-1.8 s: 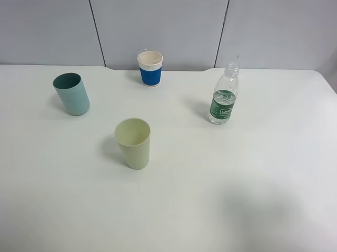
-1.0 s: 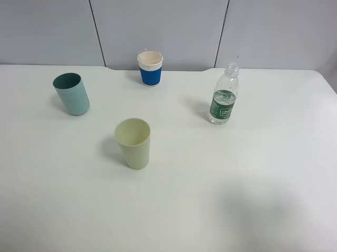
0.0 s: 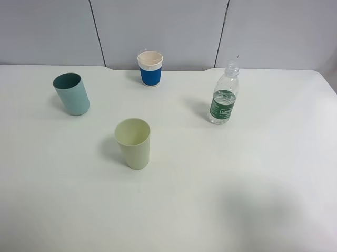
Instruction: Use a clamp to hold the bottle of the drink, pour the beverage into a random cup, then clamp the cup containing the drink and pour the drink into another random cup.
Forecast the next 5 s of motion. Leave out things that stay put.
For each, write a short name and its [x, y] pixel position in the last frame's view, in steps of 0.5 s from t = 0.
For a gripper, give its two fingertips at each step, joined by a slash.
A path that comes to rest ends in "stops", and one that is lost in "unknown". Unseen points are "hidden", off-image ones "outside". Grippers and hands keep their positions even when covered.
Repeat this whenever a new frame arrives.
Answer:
black robot gripper: outside outside outside outside outside outside [272, 109]/[289, 93] [254, 117]/[268, 102] [249, 118]/[261, 103] [237, 126]/[248, 113] [225, 134]/[235, 123]

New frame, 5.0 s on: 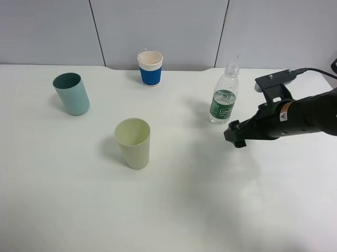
clear plastic bottle with green label: [224, 96] [224, 96] [224, 96] [224, 96] [224, 96] [224, 96] [224, 96] [224, 96] [225, 95] [225, 95] [219, 90]
black robot gripper: [225, 134]/[235, 123] [219, 127]/[236, 117] [212, 120]/[236, 112] [208, 115]/[237, 105] [206, 112]/[238, 98] [204, 110]/[237, 94] [205, 102]/[239, 88] [205, 97]/[238, 84] [208, 96]/[234, 85] [210, 96]/[230, 88] [204, 92]/[224, 83]

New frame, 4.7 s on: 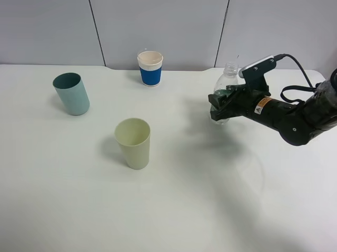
clear plastic bottle with green label: [224, 96] [215, 86] [205, 76] [185, 68] [168, 69] [160, 79] [159, 82] [158, 82] [158, 82] [158, 84] [158, 85]
black robot gripper: [209, 97]/[230, 88] [199, 89]/[220, 78] [190, 81]/[209, 68] [172, 77]/[189, 58] [157, 82]/[171, 59] [150, 94]/[161, 69] [154, 99]/[159, 70] [159, 98]/[152, 68] [162, 98]/[151, 67] [163, 98]/[151, 69] [163, 99]/[151, 71]

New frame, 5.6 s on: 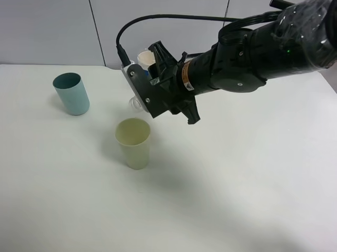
clear plastic bottle with green label: [157, 85] [143, 78] [144, 79] [143, 79] [141, 81] [141, 80] [141, 78] [141, 76] [140, 76] [137, 77] [133, 76]
black robot gripper: [162, 99]/[151, 70] [149, 92]/[134, 65] [151, 91]/[133, 67] [151, 90]/[131, 69] [151, 88]/[130, 72] [151, 85]/[129, 72] [151, 82]/[127, 71] [152, 78]/[126, 71] [151, 77]/[124, 71] [147, 77]/[120, 72] [144, 75]/[117, 73]

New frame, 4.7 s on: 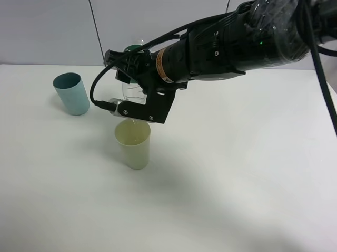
clear plastic bottle with green label: [135, 77] [131, 76] [128, 75] [126, 75] [126, 76] [127, 76] [131, 77] [145, 72] [158, 78] [169, 92] [181, 93]
black robot gripper: [146, 76]/[118, 72] [143, 74]/[115, 74] [140, 72]/[112, 75] [139, 72]/[111, 75] [138, 72]/[110, 75] [139, 73]/[111, 75] [134, 86]/[129, 68] [133, 83]/[150, 64] [142, 86]/[164, 73] [151, 98]/[174, 87] [164, 98]/[186, 87]

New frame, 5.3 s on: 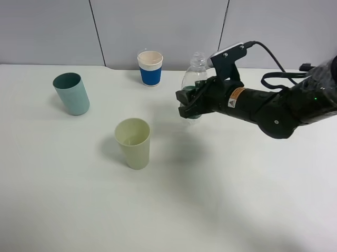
clear plastic bottle with green label: [194, 90] [211, 86] [206, 93] [205, 94] [204, 96] [204, 98] stops
black robot gripper: [176, 94]/[199, 84] [194, 91]/[215, 80] [191, 95]/[212, 84] [190, 96]/[211, 86] [189, 99]/[209, 88] [187, 103]/[209, 89] [185, 106]/[210, 87] [200, 90]/[225, 72] [224, 67]/[246, 50] [248, 43]/[267, 29] outside

